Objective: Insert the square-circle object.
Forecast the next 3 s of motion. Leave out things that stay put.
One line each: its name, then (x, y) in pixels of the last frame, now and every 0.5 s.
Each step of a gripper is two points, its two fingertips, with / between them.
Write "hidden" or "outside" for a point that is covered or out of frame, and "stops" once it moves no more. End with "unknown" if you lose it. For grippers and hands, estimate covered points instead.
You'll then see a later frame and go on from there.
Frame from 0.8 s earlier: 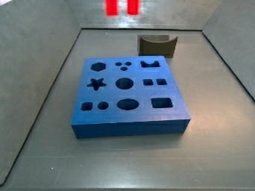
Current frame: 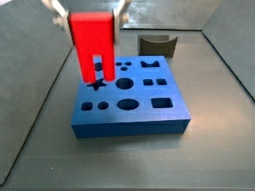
red square-circle two-pronged peg: (94, 43) (89, 63) (85, 80) (85, 83) (87, 86) (84, 92) (82, 99)
blue board with shaped holes: (129, 96) (129, 96) (129, 96) (129, 96) (127, 97) (123, 98) (122, 101)
robot gripper: (73, 47)/(117, 44) (69, 66)/(109, 64) (67, 82)/(103, 80) (67, 86)/(103, 83) (69, 89)/(105, 87) (68, 97)/(102, 96) (67, 105)/(100, 103)

